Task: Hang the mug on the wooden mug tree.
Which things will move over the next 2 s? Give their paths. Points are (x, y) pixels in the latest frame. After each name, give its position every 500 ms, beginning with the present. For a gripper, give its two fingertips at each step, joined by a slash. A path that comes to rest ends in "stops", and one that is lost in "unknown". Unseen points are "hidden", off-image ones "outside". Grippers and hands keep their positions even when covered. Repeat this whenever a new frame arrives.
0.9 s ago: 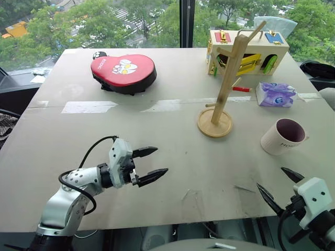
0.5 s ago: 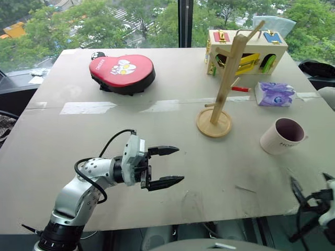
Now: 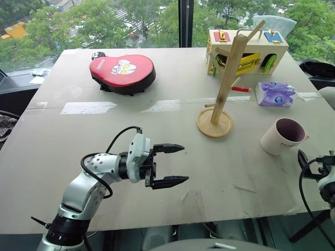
pale pink mug: (283, 136) (276, 131) (269, 122) (258, 112) (238, 111)
left gripper: (184, 148)/(188, 178) (181, 151)/(185, 181) (172, 140)/(179, 168) (163, 133)/(173, 159) (158, 134)/(168, 162)
right gripper: (299, 150)/(330, 151) (288, 139)/(300, 134) (281, 121)/(290, 116) (271, 103)/(276, 98) (251, 102)/(255, 96)

